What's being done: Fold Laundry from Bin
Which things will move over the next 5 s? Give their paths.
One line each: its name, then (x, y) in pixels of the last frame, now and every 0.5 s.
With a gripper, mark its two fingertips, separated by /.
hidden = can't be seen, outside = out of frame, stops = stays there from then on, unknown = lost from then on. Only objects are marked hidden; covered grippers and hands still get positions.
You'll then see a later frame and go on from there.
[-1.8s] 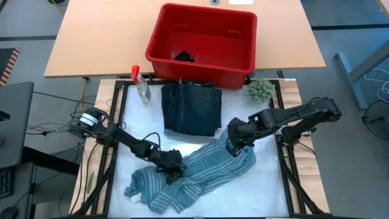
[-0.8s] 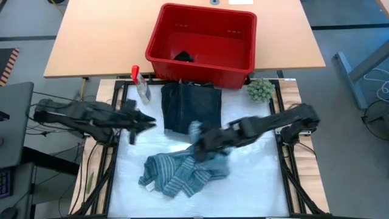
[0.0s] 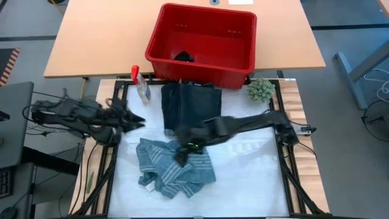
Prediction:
robot's left gripper: (147, 122)/(147, 126) (179, 156)/(178, 160) (180, 160)/(179, 165) (188, 158)/(187, 163) (189, 159)/(188, 168) (185, 161)/(184, 169) (175, 166)/(175, 166) (137, 171)/(137, 172) (123, 185)/(123, 191) (166, 157)/(167, 163) (155, 161)/(155, 167)
robot's right gripper: (174, 159)/(181, 149) (208, 162)/(216, 155) (208, 168)/(216, 163) (205, 172)/(211, 167) (208, 169)/(209, 168) (208, 169)/(209, 169) (208, 170)/(209, 170) (210, 169)/(210, 169) (210, 169)/(210, 169) (210, 169)/(211, 168) (202, 168)/(206, 164)

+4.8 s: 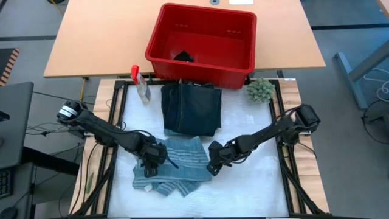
blue striped towel: (173, 166) (173, 167) (174, 168) (174, 169) (174, 173) (174, 171) (176, 172) (174, 173) (174, 173) (173, 175) (184, 172)
robot's left gripper: (156, 158)/(156, 164) (154, 167)/(154, 173) (150, 169)/(150, 174) (171, 157)/(171, 162) (172, 171)/(172, 173) (173, 163)/(173, 163) (165, 183)/(165, 183) (164, 184)/(164, 184) (163, 185)/(163, 185) (163, 186)/(163, 186) (167, 181)/(167, 181)
robot's right gripper: (210, 166)/(214, 163) (192, 174)/(196, 169) (196, 176)/(200, 171) (191, 147)/(194, 143) (193, 138)/(197, 133) (195, 153)/(199, 149) (195, 145)/(199, 141) (208, 158)/(214, 155) (202, 159)/(211, 157) (192, 167)/(194, 166) (214, 147)/(215, 146)

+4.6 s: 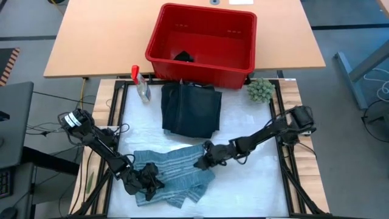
blue striped towel: (173, 175) (187, 171) (201, 168) (208, 166) (205, 167) (211, 164) (211, 166) (211, 168) stops
robot's left gripper: (164, 186)/(164, 186) (168, 180)/(168, 180) (171, 177)/(171, 177) (168, 179)/(168, 179) (166, 174)/(166, 174) (168, 138)/(166, 142) (191, 140)/(190, 153) (198, 152)/(194, 164) (196, 155)/(196, 156) stops
robot's right gripper: (193, 165)/(194, 165) (226, 140)/(226, 139) (237, 135)/(237, 134) (192, 178)/(193, 177) (200, 172)/(201, 171) (216, 155)/(216, 154) (208, 160)/(208, 159) (210, 163)/(210, 162) (210, 164)/(209, 161) (221, 161)/(221, 148) (226, 159)/(226, 145)

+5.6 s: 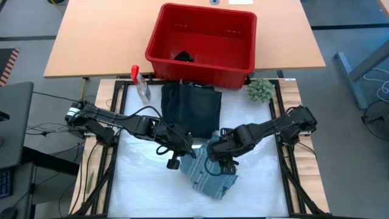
blue striped towel: (209, 168) (210, 167) (208, 160) (206, 153) (204, 160) (202, 168) (203, 168) (204, 168) (213, 162) (221, 163) (216, 177)
robot's left gripper: (194, 153)/(194, 153) (196, 150)/(196, 150) (205, 110)/(205, 110) (198, 138)/(198, 138) (188, 164)/(188, 164) (189, 158)/(189, 158) (190, 156)/(190, 156) (190, 156)/(190, 156) (182, 140)/(181, 150) (170, 113)/(173, 121) (208, 127)/(208, 131)
robot's right gripper: (221, 163)/(221, 150) (226, 162)/(226, 161) (235, 122)/(235, 122) (224, 148)/(224, 148) (220, 184)/(220, 183) (224, 170)/(224, 162) (205, 163)/(206, 147) (201, 172)/(200, 163) (212, 163)/(212, 162) (233, 154)/(233, 154) (228, 176)/(227, 175)

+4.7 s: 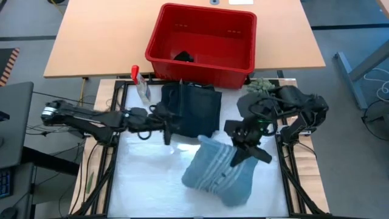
blue striped towel: (221, 170) (212, 182) (210, 167) (218, 156) (226, 145) (225, 146) (221, 150) (218, 155) (217, 156) (216, 156) (214, 157)
robot's left gripper: (184, 116)/(186, 122) (218, 147)/(217, 149) (203, 181)/(203, 181) (197, 181)/(197, 181) (182, 138)/(182, 138) (177, 129)/(176, 131) (199, 122)/(198, 137) (211, 132)/(209, 145) (209, 137)/(209, 137) stops
robot's right gripper: (233, 167)/(232, 166) (227, 172)/(226, 171) (230, 144)/(229, 143) (231, 144)/(230, 143) (242, 125)/(241, 124) (224, 139)/(224, 138) (222, 147)/(222, 146) (223, 146)/(223, 145) (226, 148)/(225, 142) (237, 139)/(238, 129) (234, 136)/(236, 126)

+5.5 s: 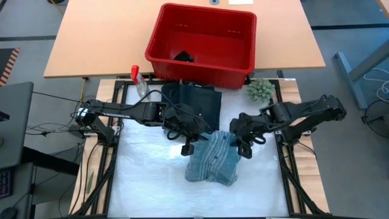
blue striped towel: (213, 158) (205, 162) (197, 167) (195, 162) (200, 150) (200, 149) (201, 146) (201, 146) (199, 156) (196, 174) (193, 191)
robot's left gripper: (208, 138)/(208, 138) (201, 148)/(201, 148) (192, 159)/(192, 159) (189, 139)/(189, 139) (192, 130)/(192, 130) (190, 135)/(190, 135) (196, 116)/(196, 116) (195, 119)/(195, 119) (194, 145)/(194, 145) (190, 163)/(190, 163) (182, 181)/(182, 181)
robot's right gripper: (231, 146)/(231, 139) (228, 158)/(228, 157) (217, 179)/(217, 178) (214, 141)/(214, 141) (216, 135)/(216, 134) (219, 138)/(219, 137) (221, 112)/(221, 111) (220, 119)/(221, 118) (220, 148)/(221, 147) (215, 170)/(215, 169) (217, 194)/(217, 193)

